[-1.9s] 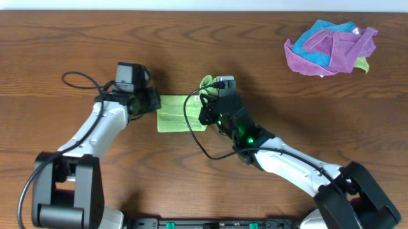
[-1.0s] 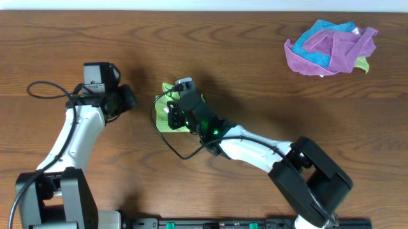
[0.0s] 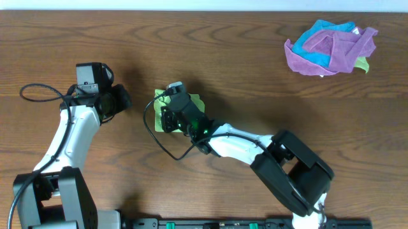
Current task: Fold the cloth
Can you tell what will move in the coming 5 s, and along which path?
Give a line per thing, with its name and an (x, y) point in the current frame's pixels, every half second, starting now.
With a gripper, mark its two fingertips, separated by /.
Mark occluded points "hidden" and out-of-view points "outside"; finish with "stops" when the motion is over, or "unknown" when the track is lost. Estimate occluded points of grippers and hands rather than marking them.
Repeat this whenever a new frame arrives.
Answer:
green cloth: (178, 112) (176, 114) (176, 114) (176, 114) (176, 114) (176, 114) (177, 113) (178, 113) (174, 102) (164, 80) (152, 63)
robot's left gripper: (124, 100)/(124, 99) (123, 100)/(124, 99) (108, 103)/(115, 99) (105, 109)/(127, 94) (124, 130)/(142, 114) (141, 135)/(155, 117) (153, 131)/(166, 113) (168, 119)/(171, 115) (170, 112)/(171, 112) (151, 59)/(151, 59) (139, 20)/(139, 20)
robot's right gripper: (161, 109)/(161, 109) (145, 126)/(156, 120) (134, 135)/(157, 121) (154, 118)/(182, 105) (213, 130)/(245, 120) (249, 157)/(280, 152) stops

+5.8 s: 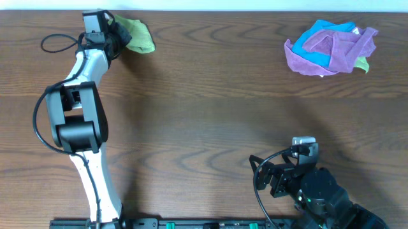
green cloth: (133, 35) (122, 39) (118, 41) stops
robot's left gripper: (124, 34)/(125, 34) (105, 43)/(111, 38) (93, 57)/(112, 42) (77, 48)/(100, 33) (69, 34)/(96, 18) (91, 59)/(119, 45) (97, 93)/(129, 87) (107, 144)/(137, 141) (112, 155)/(142, 155) stops

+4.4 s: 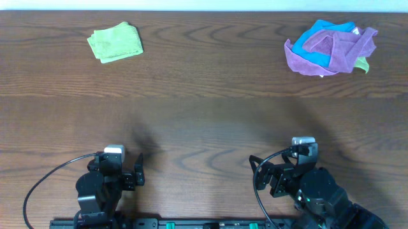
robot's right gripper: (251, 157)/(281, 154) (251, 157)/(281, 154) (288, 144)/(320, 152) (291, 147)/(324, 152) (289, 151)/(322, 154) stops

